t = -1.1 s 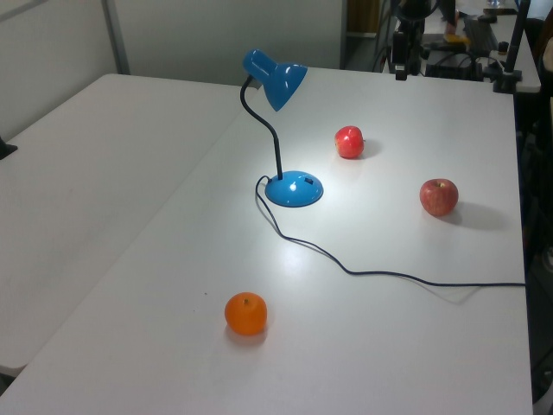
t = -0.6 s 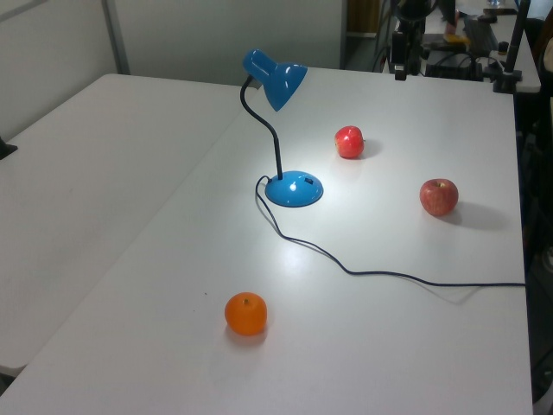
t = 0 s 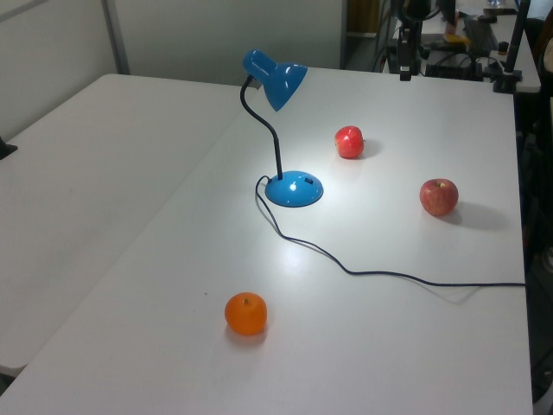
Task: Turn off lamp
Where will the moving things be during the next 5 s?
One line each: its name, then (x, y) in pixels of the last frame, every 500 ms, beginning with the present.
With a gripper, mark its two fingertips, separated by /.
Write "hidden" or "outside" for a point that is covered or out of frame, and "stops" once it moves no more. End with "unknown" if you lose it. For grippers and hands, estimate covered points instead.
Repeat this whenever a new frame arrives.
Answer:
gripper: (409, 69)/(405, 79) (407, 75)/(407, 75) (395, 90)/(395, 90) (377, 125)/(377, 126) (355, 158)/(355, 158) (338, 166)/(338, 166) (322, 174)/(322, 175) (312, 179)/(312, 179) (311, 180)/(311, 180) (324, 188)/(324, 188) (343, 183)/(342, 183)

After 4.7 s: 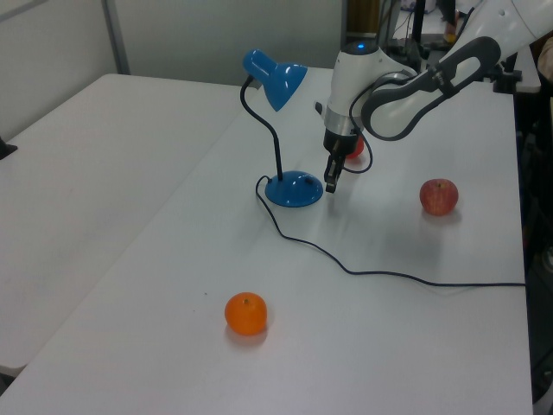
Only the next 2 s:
gripper: (330, 191)/(330, 191) (351, 173)/(351, 173) (384, 122)/(384, 122) (400, 84)/(400, 84) (404, 75)/(401, 83)

